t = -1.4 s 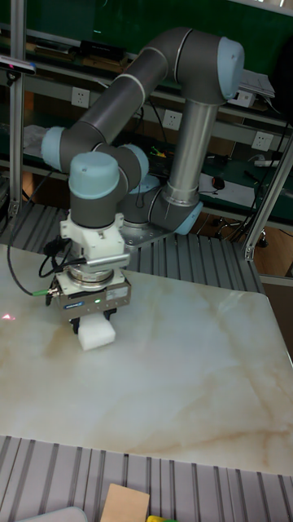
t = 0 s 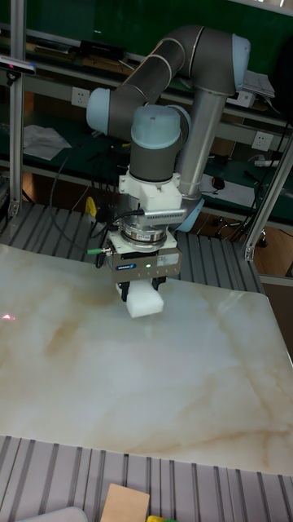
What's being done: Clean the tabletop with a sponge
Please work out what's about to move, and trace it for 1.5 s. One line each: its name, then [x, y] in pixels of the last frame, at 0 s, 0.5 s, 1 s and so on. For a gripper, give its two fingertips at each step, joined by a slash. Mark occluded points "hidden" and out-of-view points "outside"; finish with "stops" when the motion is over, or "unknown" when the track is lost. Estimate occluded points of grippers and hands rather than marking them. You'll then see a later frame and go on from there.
white sponge: [140, 296] [128, 295] [116, 294] [122, 296]
gripper: [125, 301]/[154, 296] [112, 300]/[142, 295] [100, 299]/[130, 294] [106, 301]/[136, 296]

